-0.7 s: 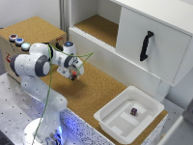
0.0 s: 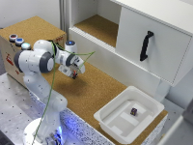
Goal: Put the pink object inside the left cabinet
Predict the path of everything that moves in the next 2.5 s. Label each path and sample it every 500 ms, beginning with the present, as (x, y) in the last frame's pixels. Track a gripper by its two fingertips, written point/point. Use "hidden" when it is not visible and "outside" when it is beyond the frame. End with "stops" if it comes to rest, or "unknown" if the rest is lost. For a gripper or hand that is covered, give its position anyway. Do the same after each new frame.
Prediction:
small pink object: (74, 77) (76, 66) (82, 55) (88, 43) (93, 32) (92, 34)
gripper: (77, 72)/(74, 70) (79, 58)/(76, 57) (82, 34)/(79, 33) (93, 26)/(90, 24) (95, 26)/(91, 24) (94, 28)/(91, 27)

